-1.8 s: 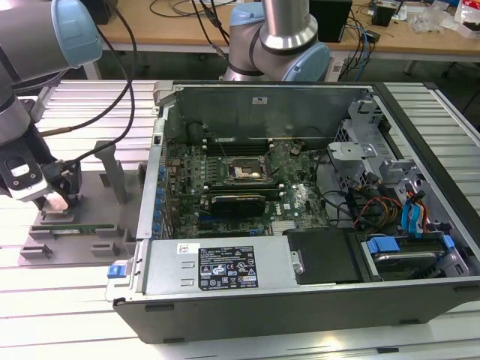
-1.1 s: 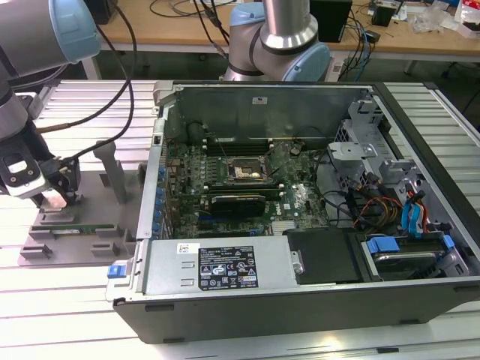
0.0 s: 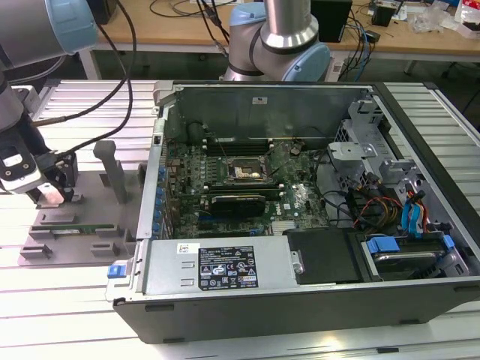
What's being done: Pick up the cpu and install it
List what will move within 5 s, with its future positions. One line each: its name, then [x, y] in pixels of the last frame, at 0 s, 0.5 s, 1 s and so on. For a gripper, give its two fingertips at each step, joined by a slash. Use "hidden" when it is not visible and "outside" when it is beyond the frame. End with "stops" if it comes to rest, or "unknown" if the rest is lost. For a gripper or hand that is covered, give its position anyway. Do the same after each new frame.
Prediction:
square silver CPU: [51, 196] [50, 196] [49, 194] [47, 191] [47, 191] [45, 189] [44, 187] [42, 184] [40, 182] [39, 179] [37, 177]
gripper: [76, 202]/[51, 204] [76, 201]/[50, 203] [75, 199]/[49, 201] [73, 197]/[47, 199] [73, 196]/[46, 198] [72, 194]/[45, 197] [71, 193]/[44, 195] [70, 191]/[43, 193] [68, 188]/[41, 190] [66, 186]/[39, 188] [65, 184]/[37, 186]

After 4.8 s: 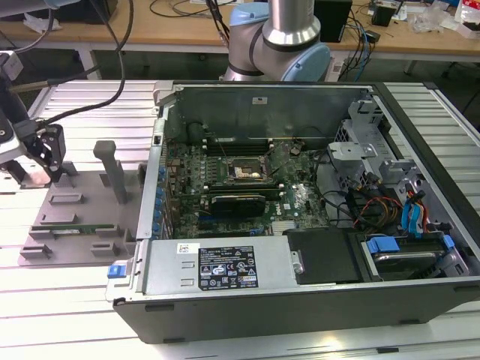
square silver CPU: [37, 178] [36, 176] [34, 174] [33, 172] [30, 169] [28, 166] [26, 162] [24, 159] [21, 157] [19, 154] [15, 149]
gripper: [65, 185]/[38, 187] [64, 183]/[36, 185] [63, 181]/[35, 183] [62, 179]/[33, 181] [60, 176]/[31, 179] [59, 174]/[30, 176] [56, 171]/[27, 173] [54, 168]/[25, 170] [53, 166]/[23, 168] [51, 164]/[21, 166] [49, 161]/[18, 163]

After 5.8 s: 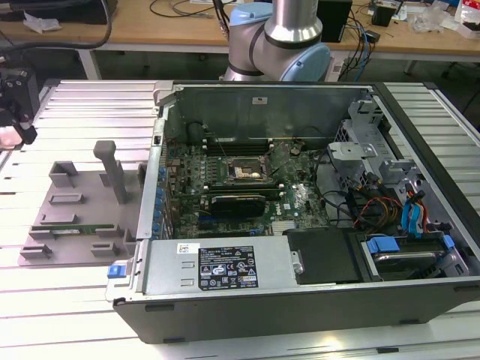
square silver CPU: [8, 138] [5, 132] [2, 126] [1, 121] [4, 120] [8, 120] [11, 120] [20, 120] [28, 120] [37, 120] [45, 120]
gripper: [42, 151]/[10, 153] [38, 145]/[5, 147] [34, 139]/outside [31, 135]/outside [30, 134]/outside [34, 134]/[0, 136] [44, 134]/[10, 136] [54, 134]/[20, 136] [62, 133]/[29, 135] [71, 133]/[37, 135] [79, 133]/[45, 135]

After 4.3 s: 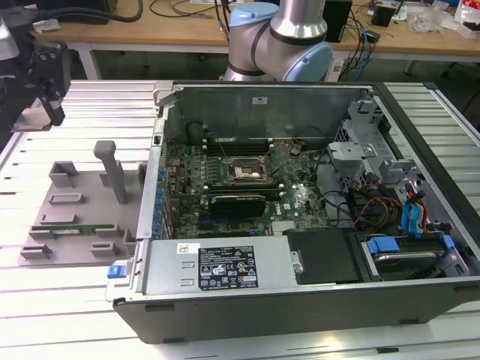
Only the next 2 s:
square silver CPU: [33, 120] [42, 120] [53, 120] [66, 120] [80, 119]
gripper: [67, 133]/[34, 135] [76, 133]/[42, 135] [86, 133]/[53, 135] [97, 133]/[64, 135] [106, 132]/[74, 134]

